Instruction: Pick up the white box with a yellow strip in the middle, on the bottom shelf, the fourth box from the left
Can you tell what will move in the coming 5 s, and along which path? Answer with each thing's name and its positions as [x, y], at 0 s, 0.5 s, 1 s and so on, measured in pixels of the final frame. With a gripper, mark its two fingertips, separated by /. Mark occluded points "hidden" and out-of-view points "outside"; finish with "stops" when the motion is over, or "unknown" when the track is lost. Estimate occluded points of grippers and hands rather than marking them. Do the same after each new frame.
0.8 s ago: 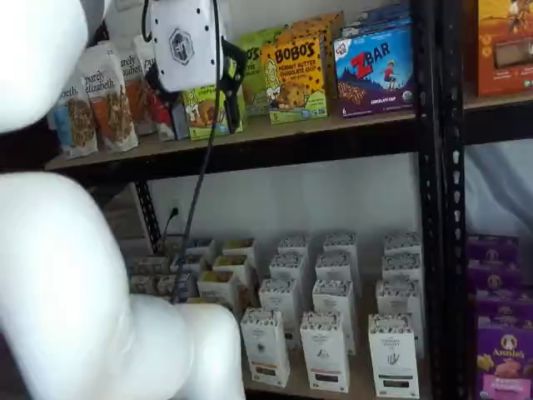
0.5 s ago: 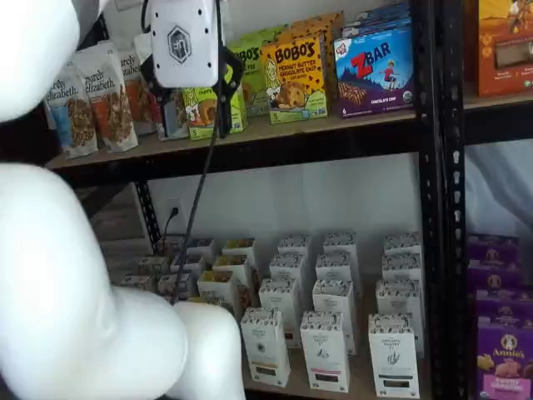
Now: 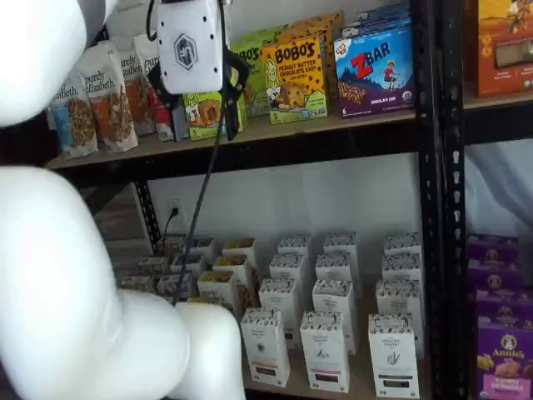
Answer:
gripper: [182, 129]/[231, 128] [196, 148]/[242, 143] [196, 177]/[239, 173] [192, 205]/[232, 203] [195, 223]/[233, 221] [197, 238]/[233, 238] [202, 249]/[236, 250] [204, 261]/[237, 263] [209, 272]/[241, 275] [218, 277]/[249, 279] [228, 283]/[258, 285]

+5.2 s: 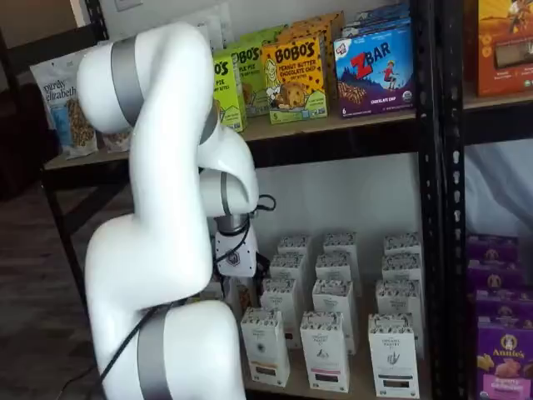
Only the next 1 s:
gripper: [229, 287]/[259, 289] [232, 291]/[261, 292] [235, 296]/[264, 296]

